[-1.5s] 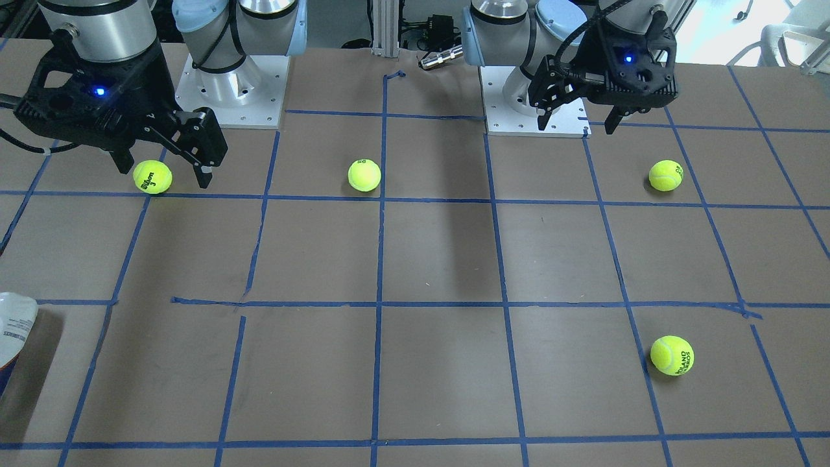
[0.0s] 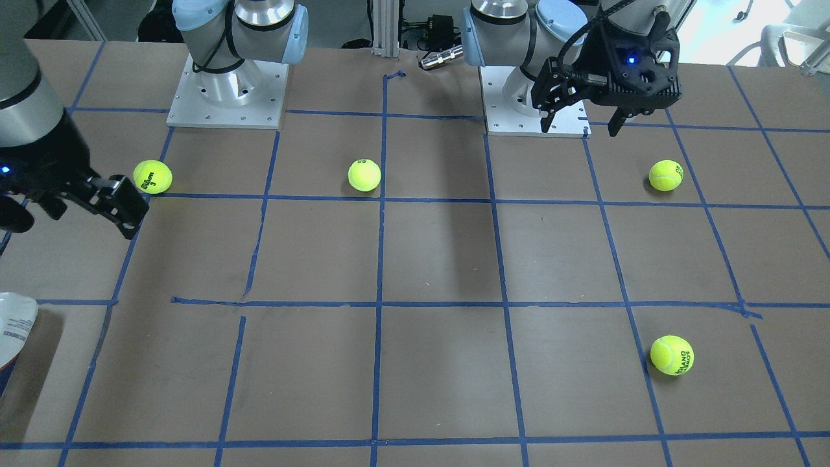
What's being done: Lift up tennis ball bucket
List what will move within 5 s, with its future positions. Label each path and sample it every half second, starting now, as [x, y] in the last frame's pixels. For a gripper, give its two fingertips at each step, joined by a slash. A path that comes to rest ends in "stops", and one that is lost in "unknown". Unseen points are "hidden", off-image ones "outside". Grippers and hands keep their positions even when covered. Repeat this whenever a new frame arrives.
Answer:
white and blue tennis ball can: [5, 345] [5, 345] [5, 345] [5, 345] [5, 345] [5, 346] [4, 351] [5, 358] [6, 365] [21, 373] [153, 383]
robot's left gripper: [606, 133]/[545, 130] [606, 134]/[545, 131] [606, 134]/[545, 131] [606, 137]/[545, 134] [606, 139]/[545, 135] [608, 140]/[546, 137] [609, 141]/[547, 138] [609, 142]/[547, 139] [609, 143]/[548, 140] [609, 144]/[548, 141] [629, 145]/[568, 145]
robot's right gripper: [128, 234]/[60, 216] [35, 302]/outside [13, 344]/outside [22, 355]/outside [3, 356]/outside [10, 357]/outside [25, 361]/outside [25, 363]/outside [7, 364]/outside [40, 379]/[9, 383] [159, 402]/[124, 414]

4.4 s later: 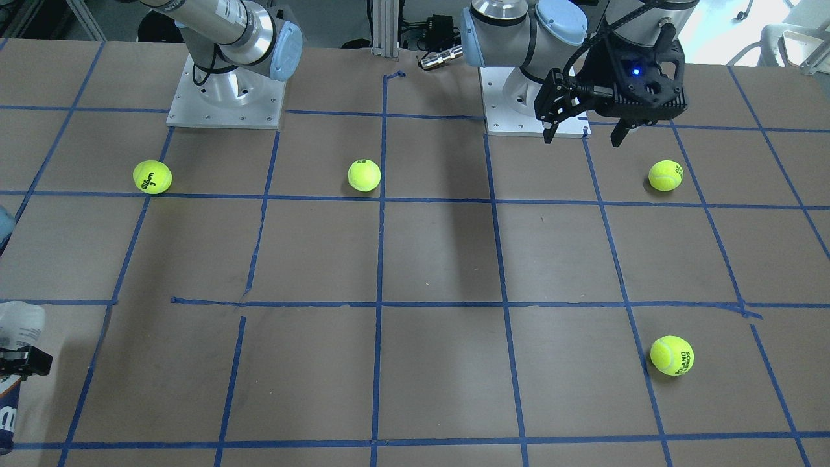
white and blue tennis ball can: [6, 372] [138, 382] [270, 392] [379, 397] [409, 387] [440, 376] [442, 372] [446, 388] [450, 407] [455, 426] [460, 446]
robot's left gripper: [609, 144]/[548, 141] [623, 145]/[562, 144] [662, 150]/[601, 149] [673, 152]/[611, 150] [677, 154]/[616, 151] [677, 154]/[615, 151] [672, 156]/[611, 152] [670, 159]/[610, 155] [654, 178]/[597, 171] [631, 238]/[579, 229] [604, 307]/[559, 297]
robot's right gripper: [31, 377]/[1, 379] [142, 400]/[108, 411] [285, 401]/[256, 420] [398, 383]/[378, 409] [429, 374]/[424, 403] [432, 371]/[438, 399] [434, 360]/[442, 393] [436, 348]/[446, 393] [407, 317]/[403, 362] [328, 286]/[284, 321] [253, 232]/[179, 247]

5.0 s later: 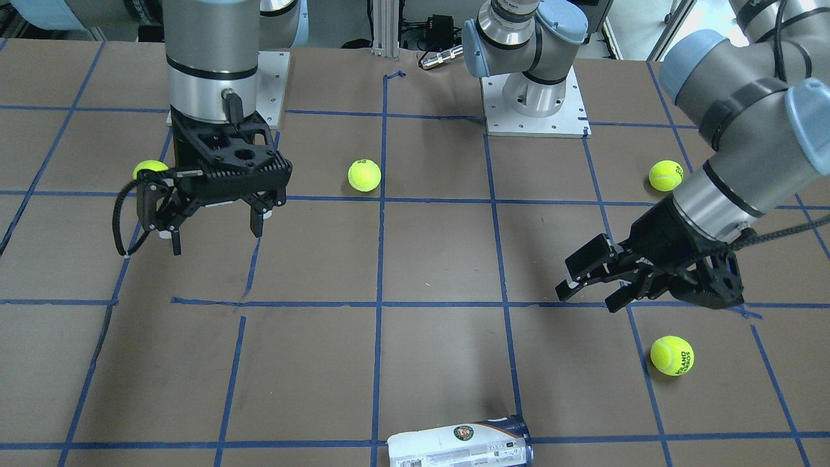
white and blue tennis ball can: [460, 446] [460, 447] [460, 447] [460, 447] [459, 446] [455, 446] [453, 444] [462, 437] [476, 404] [490, 371] [492, 356]
robot's left gripper: [604, 307]/[559, 297] [587, 377]/[547, 367] [568, 414]/[536, 411] [545, 415]/[519, 421] [529, 428]/[506, 441] [513, 434]/[489, 448] [499, 441]/[492, 447] [504, 440]/[503, 441] [503, 419]/[503, 419] [489, 363]/[489, 363] [486, 339]/[486, 339]
robot's right gripper: [253, 232]/[179, 247] [246, 176]/[170, 178] [244, 132]/[176, 126] [229, 143]/[161, 131] [206, 176]/[135, 161] [204, 182]/[132, 167] stops

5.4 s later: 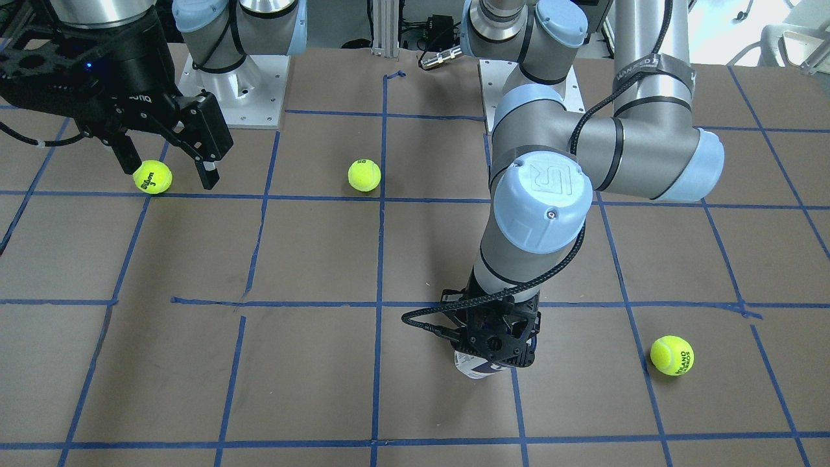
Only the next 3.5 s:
robot's left gripper: [477, 337]/[477, 337] [479, 339]/[469, 336] [509, 321]/[455, 309] [548, 255]/[479, 242] [617, 193]/[549, 187] [646, 163]/[580, 161] [637, 165]/[574, 163] [635, 166]/[572, 164]

